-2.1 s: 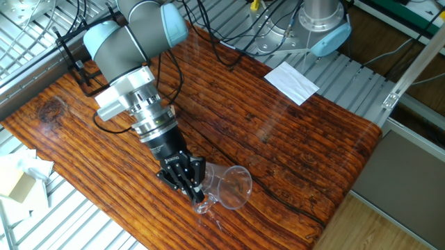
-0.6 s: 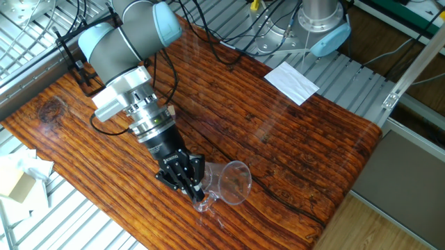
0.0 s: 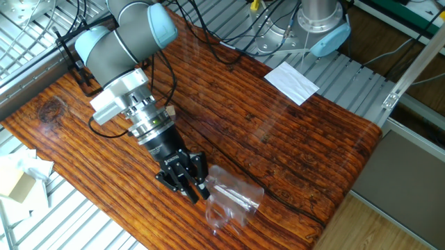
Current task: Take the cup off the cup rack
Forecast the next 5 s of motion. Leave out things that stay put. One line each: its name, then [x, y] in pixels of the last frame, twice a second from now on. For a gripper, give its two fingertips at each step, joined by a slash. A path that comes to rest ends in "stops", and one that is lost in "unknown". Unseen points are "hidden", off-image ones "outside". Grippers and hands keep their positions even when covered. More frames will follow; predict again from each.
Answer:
clear plastic cup with handle: [233, 197] [232, 199] [231, 198] [227, 203] stops
gripper: [209, 196]/[198, 200] [208, 194]/[196, 199] [202, 191]/[190, 194] [194, 184]/[182, 186] [171, 161]/[166, 161] [145, 141]/[141, 139] [130, 132]/[124, 131] [125, 125]/[121, 125] [126, 128]/[125, 128] [128, 132]/[128, 132] [144, 134]/[144, 134]

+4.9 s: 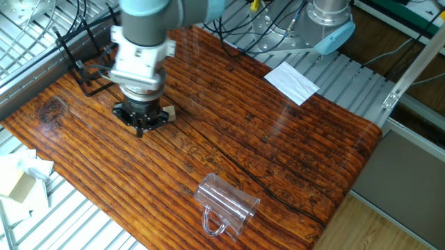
gripper: [142, 135]/[141, 135] [140, 132]/[140, 132] [130, 123]/[130, 123] [125, 120]/[125, 120] [125, 121]/[124, 121] [132, 123]/[131, 123] [149, 119]/[149, 119] [160, 119]/[160, 119] [154, 123]/[154, 123] [164, 123]/[164, 123] [189, 124]/[189, 124]

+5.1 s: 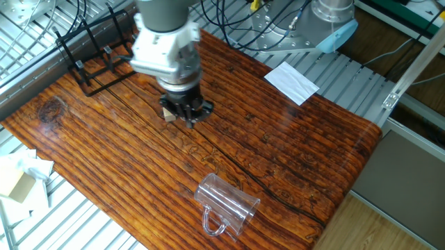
gripper: [193, 125]/[193, 125] [195, 135]/[195, 135] [181, 136]/[180, 136] [173, 131]/[172, 131] [167, 128]/[166, 127] [162, 130]/[161, 130] [159, 129]/[158, 129] [157, 130]/[156, 130] [156, 139]/[155, 139] [155, 138]/[154, 138] [165, 135]/[165, 135]

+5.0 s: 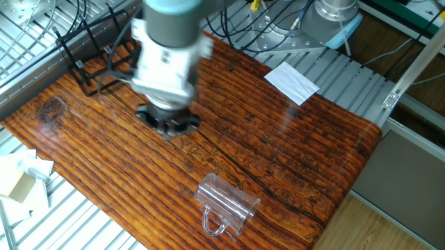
gripper: [169, 137]/[168, 137] [199, 149]/[198, 149] [211, 151]/[210, 150] [202, 152]/[201, 152] [204, 164]/[203, 164] [210, 163]/[209, 163] [235, 175]/[235, 175] [252, 196]/[252, 196] [263, 212]/[263, 211] [262, 222]/[261, 222] [253, 223]/[252, 223]

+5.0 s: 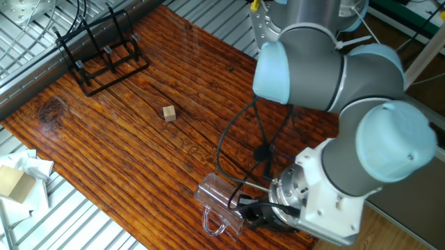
clear plastic cup with handle: [226, 203] [225, 203] [223, 202] [220, 202] [215, 203] [210, 203] [204, 203] [200, 207] [201, 209] [204, 206] [205, 199]
gripper: [254, 223]/[254, 223] [250, 222]/[250, 221] [247, 220]/[246, 219] [243, 215]/[242, 215] [232, 210]/[231, 210] [221, 204]/[220, 204] [206, 197]/[206, 197] [196, 199]/[195, 199] [197, 202]/[196, 202] [204, 195]/[204, 195] [208, 184]/[207, 184]

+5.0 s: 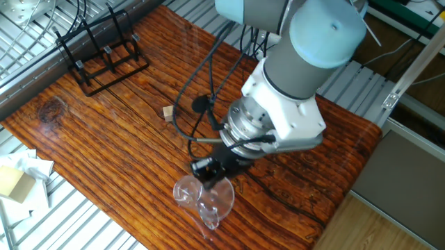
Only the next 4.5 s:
clear plastic cup with handle: [205, 199] [210, 205] [233, 194] [232, 197] stops
gripper: [208, 182]/[207, 182] [200, 169]/[199, 169] [194, 163]/[193, 163] [222, 181]/[221, 181] [250, 201]/[250, 201] [255, 202]/[255, 202] [242, 190]/[242, 190] [236, 184]/[236, 184] [238, 181]/[237, 181] [237, 179]/[236, 179]

